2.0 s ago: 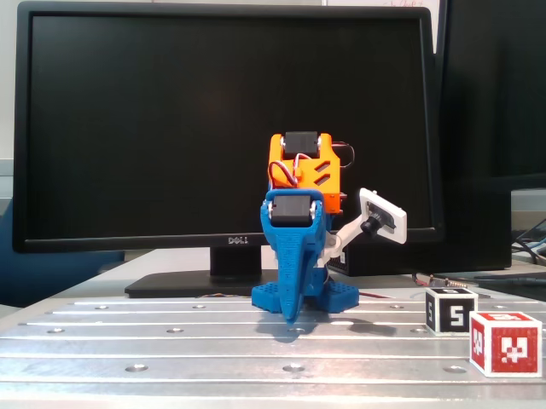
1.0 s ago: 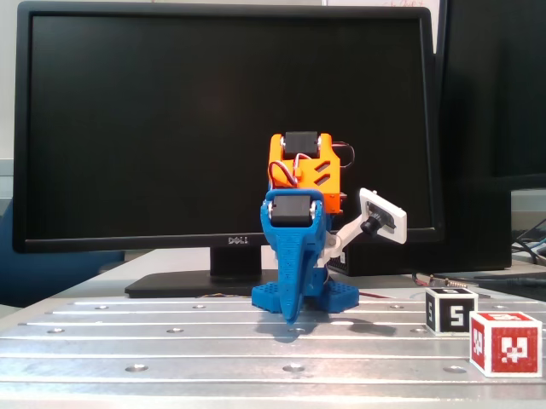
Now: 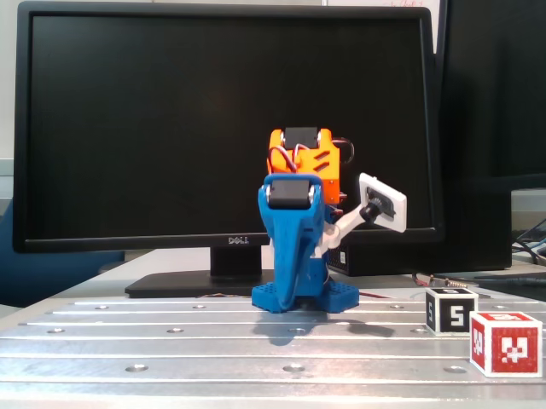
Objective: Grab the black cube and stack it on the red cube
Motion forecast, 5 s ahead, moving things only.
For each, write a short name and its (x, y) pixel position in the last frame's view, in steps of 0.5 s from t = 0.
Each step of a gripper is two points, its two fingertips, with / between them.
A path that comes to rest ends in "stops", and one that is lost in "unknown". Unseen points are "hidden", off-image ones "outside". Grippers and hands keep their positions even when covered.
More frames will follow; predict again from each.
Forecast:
blue robot gripper: (286, 307)/(285, 309) (288, 265)/(287, 267) (327, 246)/(327, 247) (383, 240)/(384, 241) (436, 254)/(438, 255) (439, 269)/(440, 270) (436, 273)/(442, 277) (438, 273)/(453, 282) (438, 277)/(455, 285) (439, 285)/(458, 293) (439, 297)/(460, 307)

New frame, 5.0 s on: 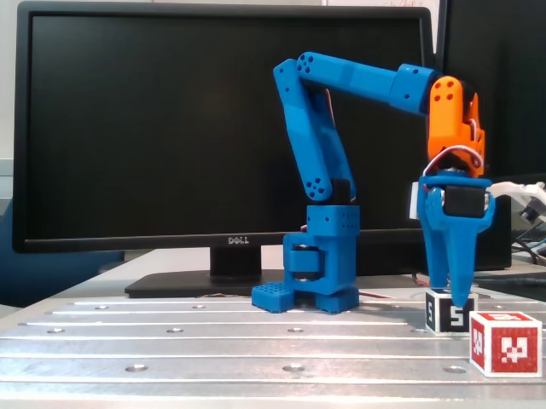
black cube with white 5: (451, 311) (451, 311) (452, 311) (451, 283) (460, 256) (482, 261) (501, 270) (504, 276) (503, 286) stops
blue robot gripper: (439, 297)/(460, 307) (441, 311)/(462, 321) (443, 311)/(462, 321) (442, 285)/(461, 294) (450, 257)/(471, 264) (471, 262)/(494, 271) (490, 271)/(514, 281) (493, 277)/(517, 288) (492, 287)/(516, 299) (492, 291)/(521, 302) (494, 282)/(544, 286)

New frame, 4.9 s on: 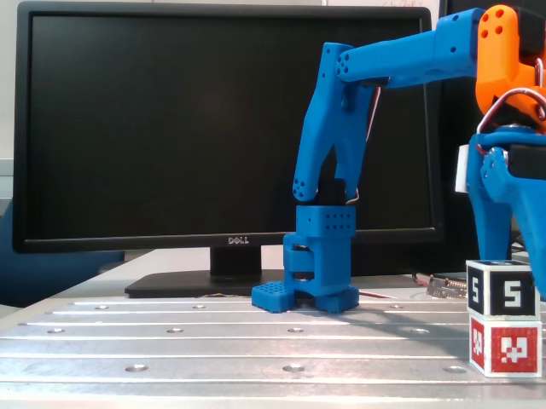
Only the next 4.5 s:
blue robot gripper: (495, 291)/(544, 298) (490, 243)/(544, 239) (412, 230)/(445, 228) (334, 218)/(345, 217) (305, 256)/(305, 257) (293, 272)/(292, 273) (294, 292)/(293, 294) (295, 310)/(295, 312) (296, 318)/(295, 321) (296, 318)/(295, 321)

